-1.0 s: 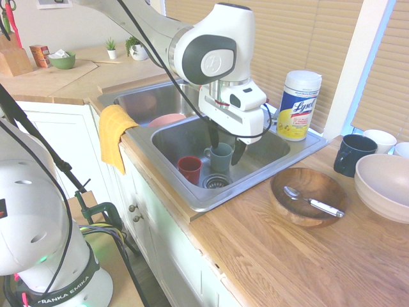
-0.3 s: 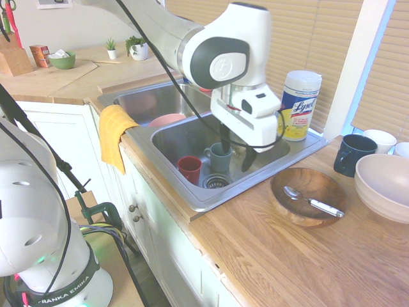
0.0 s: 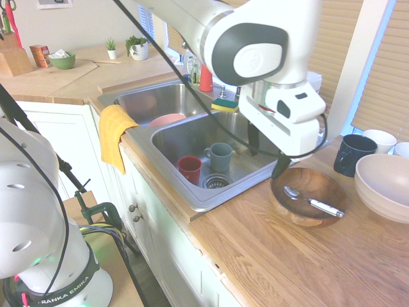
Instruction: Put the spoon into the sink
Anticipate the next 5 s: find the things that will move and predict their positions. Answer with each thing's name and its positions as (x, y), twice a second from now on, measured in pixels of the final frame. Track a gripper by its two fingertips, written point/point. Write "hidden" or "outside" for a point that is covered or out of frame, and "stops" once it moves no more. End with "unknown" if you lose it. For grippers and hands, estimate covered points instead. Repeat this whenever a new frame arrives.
metal spoon with white handle: (313, 201) (313, 201) (313, 201) (313, 201) (313, 201) (313, 201) (315, 201) (316, 201) (327, 193) (308, 146) (276, 124)
gripper: (275, 175)/(255, 154) (293, 185)/(275, 162) (306, 207)/(294, 180) (308, 214)/(302, 186) (314, 216)/(310, 190) (317, 215)/(316, 199) (317, 210)/(317, 204) (318, 208)/(318, 207) (329, 201)/(329, 200) (320, 157)/(320, 156) (276, 121)/(276, 120)

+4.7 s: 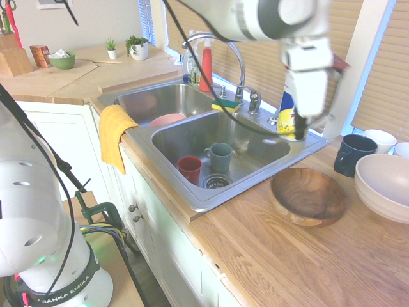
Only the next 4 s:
metal spoon with white handle: (301, 130) (263, 121) (241, 129) (233, 143) (232, 154) (232, 164) (235, 170) (240, 172) (245, 173)
gripper: (303, 136)/(302, 136) (268, 120)/(268, 119) (241, 130)/(241, 130) (239, 146)/(239, 146) (238, 162)/(238, 162) (234, 172)/(233, 171) (242, 177)/(242, 177) (250, 178)/(249, 178) (251, 177)/(251, 177)

